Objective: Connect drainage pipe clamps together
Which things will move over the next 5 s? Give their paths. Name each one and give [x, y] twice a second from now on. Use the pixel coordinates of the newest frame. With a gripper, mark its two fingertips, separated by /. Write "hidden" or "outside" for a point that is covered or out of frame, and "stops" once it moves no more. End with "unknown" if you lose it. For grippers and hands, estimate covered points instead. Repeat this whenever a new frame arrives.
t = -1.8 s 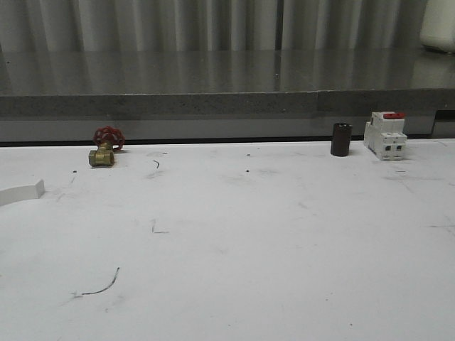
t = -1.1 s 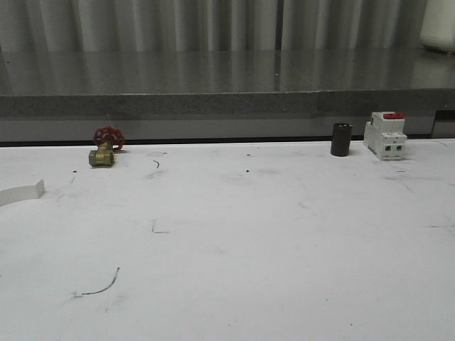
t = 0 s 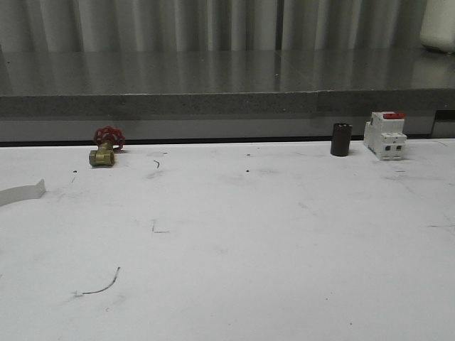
white half-ring pipe clamp: [10, 203] [10, 203] [10, 203] [10, 203] [10, 203] [10, 203] [11, 203] [18, 200] [63, 184] [148, 179] [169, 201]
robot's left gripper: outside outside outside outside outside outside outside outside [17, 192]/[29, 193] [145, 187]/[159, 186] [144, 219]/[160, 218]

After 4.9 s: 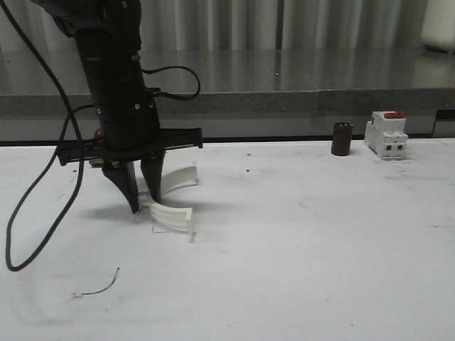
robot's left gripper: [147, 215]/[161, 214] [137, 218]/[167, 216] [135, 117]/[165, 121] [42, 57]/[43, 57] outside stops

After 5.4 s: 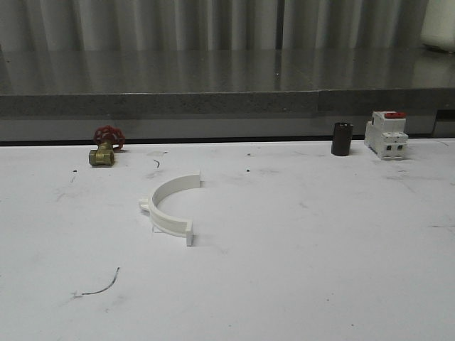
white half-ring pipe clamp: hidden hidden hidden hidden [353, 155] [269, 181] [235, 201] [228, 206] [225, 205] stops
robot's right gripper: outside outside outside outside [369, 156]/[386, 155] [271, 188]/[288, 187] [251, 209]/[267, 209] [243, 205]/[260, 206] stops

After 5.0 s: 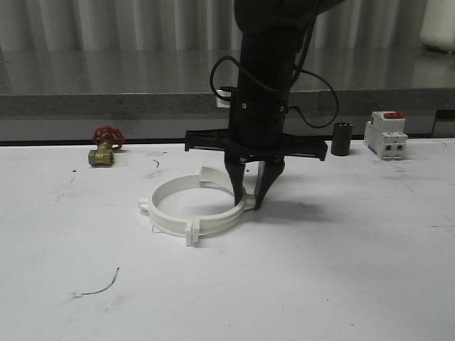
robot's right gripper: [240, 205]/[257, 207] [240, 205]/[257, 207] [237, 205]/[260, 207] [236, 205]/[261, 208] [238, 166]/[261, 170] [262, 98]/[262, 98] outside outside stops

